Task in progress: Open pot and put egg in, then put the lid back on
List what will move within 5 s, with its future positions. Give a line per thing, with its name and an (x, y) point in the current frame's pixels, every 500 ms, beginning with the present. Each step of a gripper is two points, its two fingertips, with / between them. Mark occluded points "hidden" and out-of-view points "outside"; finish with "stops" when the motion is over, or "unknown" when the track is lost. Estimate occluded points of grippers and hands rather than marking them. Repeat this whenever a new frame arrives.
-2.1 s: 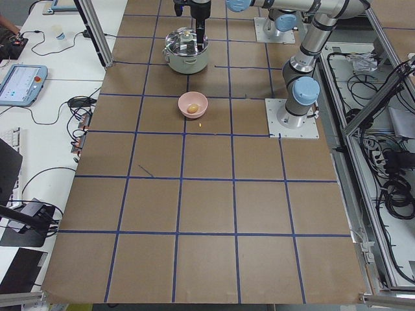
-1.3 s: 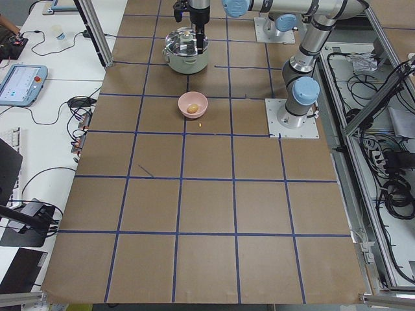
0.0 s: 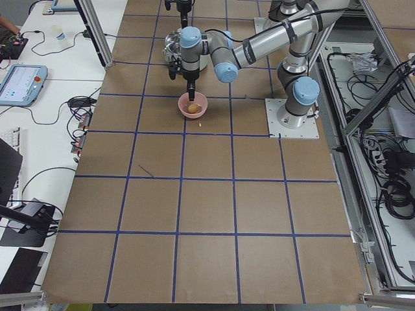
glass pot lid: (186, 41) (186, 40) (186, 40) (186, 28) (186, 5) hidden hidden hidden hidden hidden hidden
robot's left gripper: (192, 101)/(191, 87) (193, 108)/(192, 94) (195, 107)/(192, 94) (196, 109)/(193, 96) (198, 110)/(194, 98) (198, 110)/(193, 98) (198, 111)/(192, 99) (198, 112)/(192, 101) (196, 113)/(190, 102) stops
robot's right gripper: (184, 37)/(184, 27) (185, 41)/(184, 32) (185, 41)/(184, 35) (182, 33)/(181, 27) outside outside stops

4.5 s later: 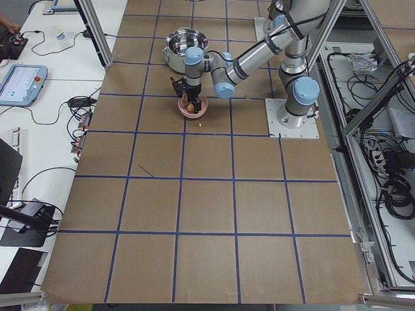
brown egg: (191, 108) (191, 108) (192, 108) (191, 106) (190, 101) (189, 97) (186, 79) (183, 57) (183, 48) stops
robot's left gripper: (196, 114)/(190, 103) (195, 115)/(189, 105) (194, 114)/(190, 108) (193, 114)/(190, 108) (192, 113)/(189, 107) (187, 103)/(185, 97) (181, 81)/(179, 75) (178, 57)/(178, 50) (177, 49)/(177, 43) (179, 50)/(180, 45) (181, 55)/(183, 49)

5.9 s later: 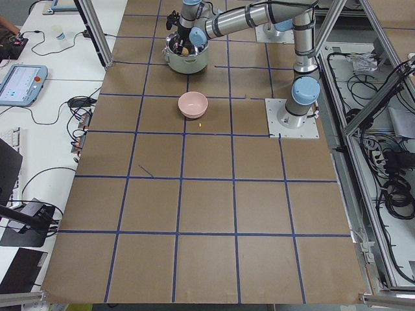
glass pot lid: hidden hidden hidden hidden (183, 26) (185, 35) (185, 36) (185, 38) stops
robot's left gripper: (179, 55)/(180, 50) (176, 53)/(178, 47) (172, 50)/(175, 41) (180, 55)/(182, 43) (197, 51)/(196, 38) stops
robot's right gripper: outside outside outside (182, 12)/(182, 6) (181, 29)/(181, 23) (183, 35)/(184, 29) (183, 37)/(184, 32) stops

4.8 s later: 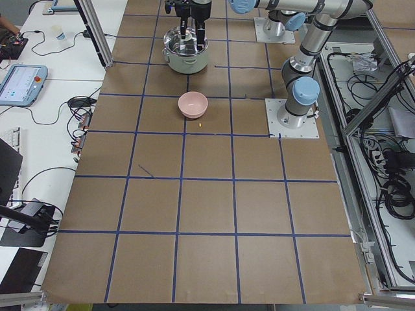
robot's right gripper: (183, 40)/(184, 34) (183, 40)/(184, 34) (183, 40)/(184, 34) (183, 40)/(184, 34) (184, 40)/(184, 34) (184, 40)/(184, 34) (184, 40)/(184, 35) (184, 41)/(185, 35) (184, 41)/(185, 35) (182, 39)/(183, 29) (183, 18)/(185, 8)

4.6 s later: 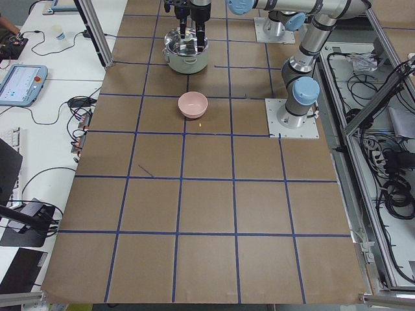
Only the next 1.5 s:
robot's right gripper: (181, 37)/(182, 27) (186, 9)/outside outside outside

